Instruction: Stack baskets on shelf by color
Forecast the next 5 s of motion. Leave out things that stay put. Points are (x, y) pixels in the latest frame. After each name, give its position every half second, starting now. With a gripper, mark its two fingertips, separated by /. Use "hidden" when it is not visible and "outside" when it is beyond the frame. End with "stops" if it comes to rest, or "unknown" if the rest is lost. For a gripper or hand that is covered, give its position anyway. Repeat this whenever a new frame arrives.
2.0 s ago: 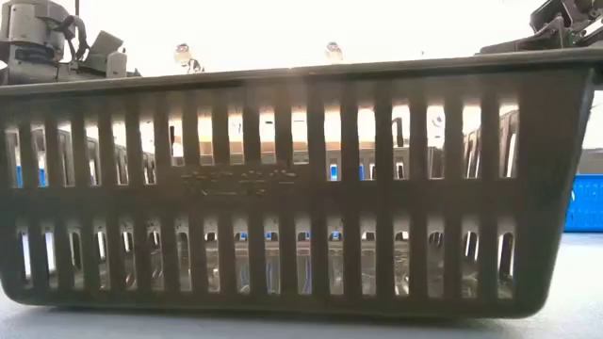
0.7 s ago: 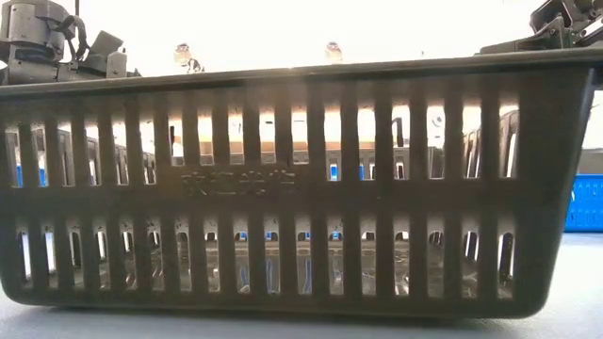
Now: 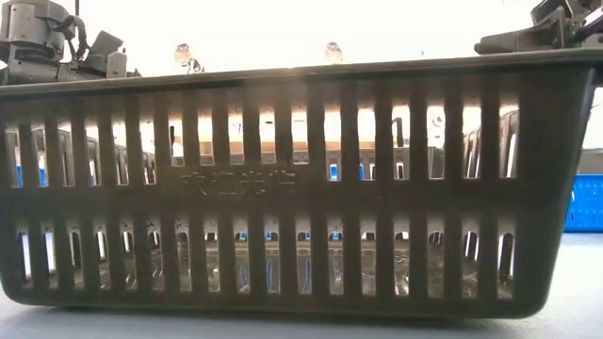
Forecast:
robot's left gripper: (183, 102)/(185, 98) (183, 101)/(185, 96) (182, 80)/(184, 76) (184, 74)/(185, 69) (208, 23)/(210, 18) (215, 33)/(216, 33) (231, 33)/(233, 29) (229, 41)/(231, 37) (226, 55)/(228, 51) stops
robot's right gripper: (484, 46)/(479, 50) (466, 53)/(464, 57) (469, 31)/(467, 35) (465, 39)/(463, 47) (432, 51)/(435, 60) (447, 86)/(444, 97) (457, 101)/(462, 110) (503, 119)/(515, 123) (496, 171)/(511, 178) (497, 181)/(510, 189) (515, 185)/(524, 191)

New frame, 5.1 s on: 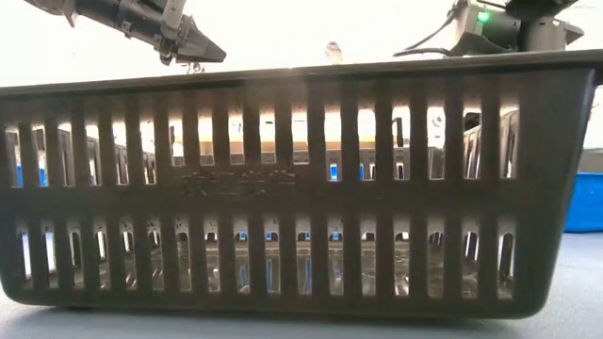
blue slotted plastic basket: (580, 202) (545, 169) (386, 42) (337, 38) (349, 107) (351, 112) (354, 117) (352, 121) (346, 123) (339, 125) (336, 125)
robot's left gripper: (225, 59)/(227, 55) (225, 60)/(227, 57) (226, 56)/(228, 53) (226, 53)/(228, 52) (218, 75)/(221, 75) stops
robot's right gripper: (523, 185)/(528, 189) (526, 111)/(526, 112) outside (347, 27)/(347, 28) (365, 111)/(365, 111) (368, 110)/(368, 110) (367, 105)/(368, 106) (369, 102)/(371, 102) (365, 108)/(366, 108) (359, 87)/(360, 87) (376, 71)/(371, 69)

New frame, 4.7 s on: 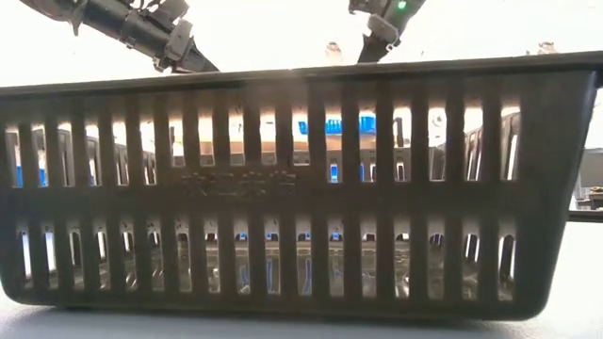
blue slotted plastic basket: (336, 125) (336, 125) (336, 125) (345, 120) (347, 122) (349, 124) stops
robot's left gripper: (218, 75)/(221, 73) (219, 78)/(223, 76) (234, 87)/(238, 86) (242, 70)/(246, 69) (246, 60)/(251, 58) (246, 63)/(251, 62) (222, 38)/(227, 38) (198, 41)/(200, 40) (207, 65)/(209, 63) stops
robot's right gripper: (354, 71)/(356, 71) (393, 68)/(385, 66) (386, 101)/(377, 97) (375, 108)/(375, 107) (354, 100)/(354, 100) (358, 109)/(358, 109) (355, 108)/(355, 107) (352, 35)/(344, 41) (357, 84)/(344, 82) (378, 160)/(364, 158) (365, 166)/(353, 163)

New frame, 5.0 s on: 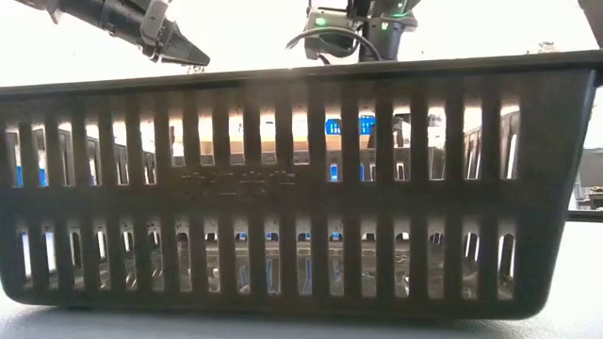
robot's left gripper: (210, 63)/(211, 61) (209, 65)/(210, 63) (208, 67)/(209, 65) (199, 76)/(202, 76) (193, 81)/(198, 80) (192, 80)/(197, 80) (193, 77)/(198, 78) (189, 78)/(194, 79) (189, 78)/(194, 79) (180, 60)/(185, 60) (177, 46)/(181, 44)
robot's right gripper: (365, 166)/(353, 163) (370, 188)/(370, 188) (361, 135)/(361, 135) (305, 26)/(305, 26) (275, 50)/(275, 50) (296, 89)/(296, 89) (302, 92)/(303, 92) (305, 95)/(305, 95) (299, 96)/(302, 95) (308, 18)/(309, 22) (365, 51)/(351, 55)

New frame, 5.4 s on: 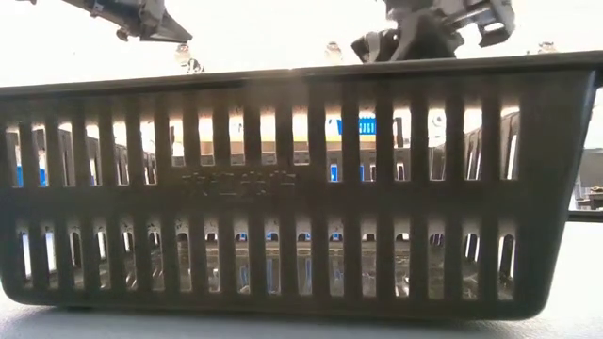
black slotted plastic basket: hidden hidden hidden hidden hidden hidden hidden (546, 99) (539, 46) (368, 25) (239, 15)
robot's left gripper: (190, 40)/(195, 38) outside outside outside outside outside (248, 7)/(249, 1) (234, 29)/(238, 26) (203, 46)/(207, 46) (164, 32)/(167, 30) (165, 29)/(168, 26)
robot's right gripper: (367, 86)/(356, 89) (361, 73)/(360, 83) (403, 88)/(406, 94) (466, 104)/(467, 105) (481, 63)/(482, 64) outside outside outside outside outside outside

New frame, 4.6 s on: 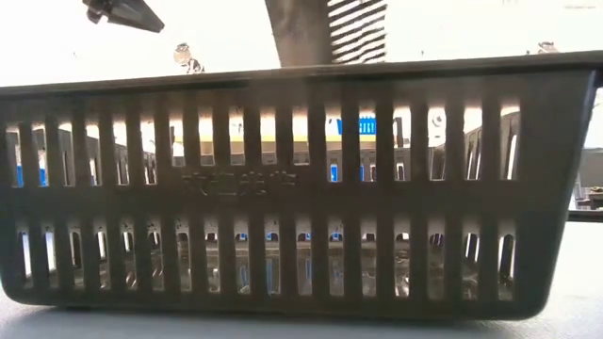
black slotted plastic basket: (326, 24) (218, 13) (241, 36) (239, 47) (232, 76) (225, 105) (220, 124) stops
robot's left gripper: (164, 31)/(168, 28) (165, 29)/(168, 26) (177, 30)/(182, 28) (190, 38)/(196, 37) (186, 47)/(191, 47) (184, 50)/(189, 51) (185, 48)/(190, 49) (181, 51)/(186, 51) (196, 36)/(199, 33) (202, 14)/(205, 10) (203, 11)/(206, 8)
robot's right gripper: outside outside (243, 31)/(243, 31) (247, 52)/(247, 52) (222, 83)/(223, 83) (222, 95)/(223, 95) (216, 89)/(223, 88) (270, 38)/(275, 40) (300, 26)/(302, 43) (285, 107)/(284, 128) (344, 181)/(341, 191)

